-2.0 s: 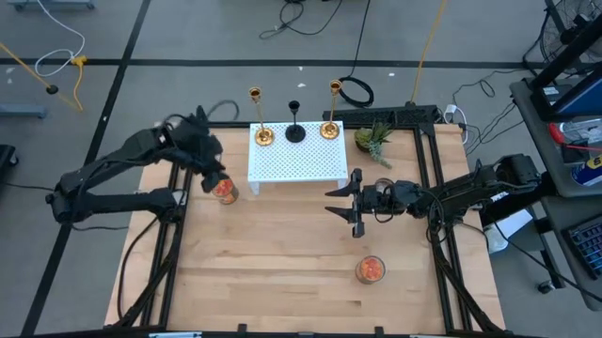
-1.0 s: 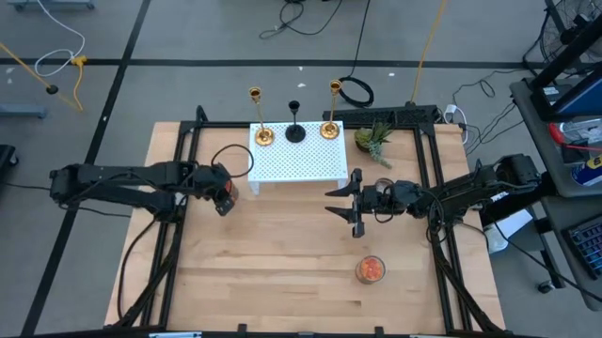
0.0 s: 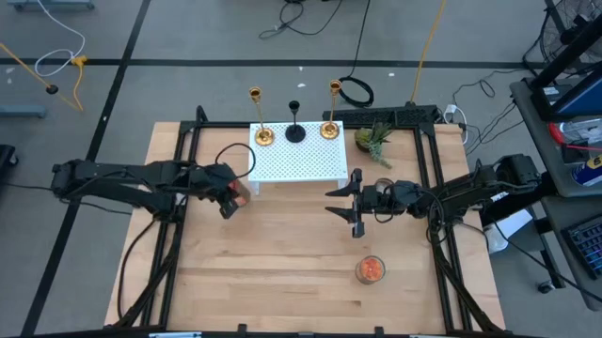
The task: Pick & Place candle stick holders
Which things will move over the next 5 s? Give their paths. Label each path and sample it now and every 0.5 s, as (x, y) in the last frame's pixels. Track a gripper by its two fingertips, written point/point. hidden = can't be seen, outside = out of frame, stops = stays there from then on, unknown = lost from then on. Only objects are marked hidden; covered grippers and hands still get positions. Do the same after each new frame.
glass holder with orange candle: (236, 192) (243, 186) (259, 172) (262, 162) (263, 158) stops
robot's left gripper: (238, 194)/(238, 194) (240, 194)/(240, 194) (263, 180)/(263, 180) (265, 165)/(265, 166) (269, 157)/(270, 160) (268, 153)/(270, 157) (258, 164)/(259, 169) (258, 181)/(259, 187) (254, 185)/(255, 190) stops
robot's right gripper: (325, 207)/(325, 194) (325, 207)/(325, 194) (325, 207)/(325, 194) (324, 208)/(324, 196) (324, 208)/(324, 196) (324, 208)/(324, 196) (325, 216)/(324, 204) (332, 221)/(333, 210) (370, 203)/(376, 194) (377, 197)/(381, 191) (373, 202)/(373, 202)

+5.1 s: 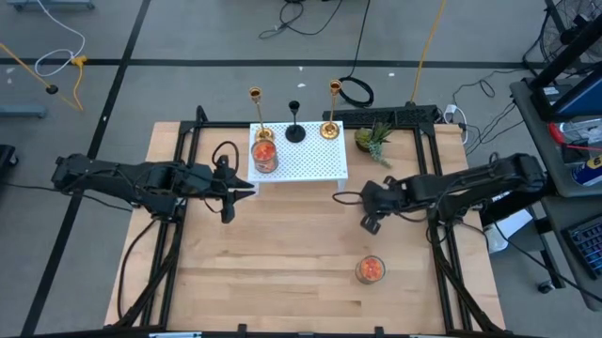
gray glass candle holder: hidden (323, 221) (304, 177) (304, 159) (309, 160) (308, 159) (307, 158) (304, 158) stops
robot's right gripper: (368, 206)/(368, 206) (328, 227)/(328, 227) (306, 187)/(306, 187) (305, 165)/(305, 164) (302, 163)/(302, 160) (299, 161)/(299, 156) (322, 167)/(325, 157) (313, 164)/(316, 155) (325, 183)/(326, 174) (345, 263)/(345, 253) (362, 281)/(366, 273)

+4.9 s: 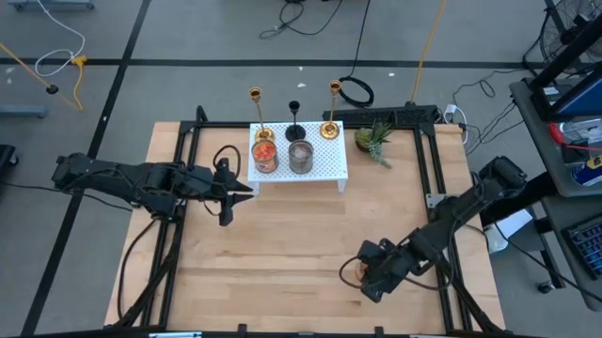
glass holder with orange candle: (370, 269) (370, 269) (366, 268) (349, 268) (337, 228) (333, 173) (333, 155) stops
robot's right gripper: (361, 281)/(364, 273) (364, 281)/(367, 273) (368, 279)/(369, 278) (356, 277)/(356, 276) (343, 238)/(343, 238) (341, 179)/(341, 179) (338, 164)/(338, 163) (339, 167)/(339, 166) (337, 166)/(337, 165) (337, 162)/(337, 161) (335, 162)/(335, 158)

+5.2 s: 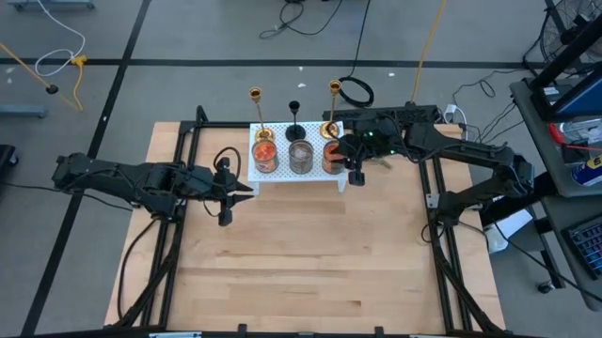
robot's left gripper: (253, 190)/(253, 195) (236, 176)/(236, 182) (228, 181)/(229, 187) (228, 182)/(228, 188) (229, 188)/(229, 194) (238, 192)/(239, 198) stops
robot's right gripper: (330, 162)/(330, 155) (340, 181)/(339, 175) (360, 189)/(360, 189) (372, 189)/(372, 188) (374, 192)/(374, 192) (375, 191)/(375, 191) (373, 195)/(373, 194) stops

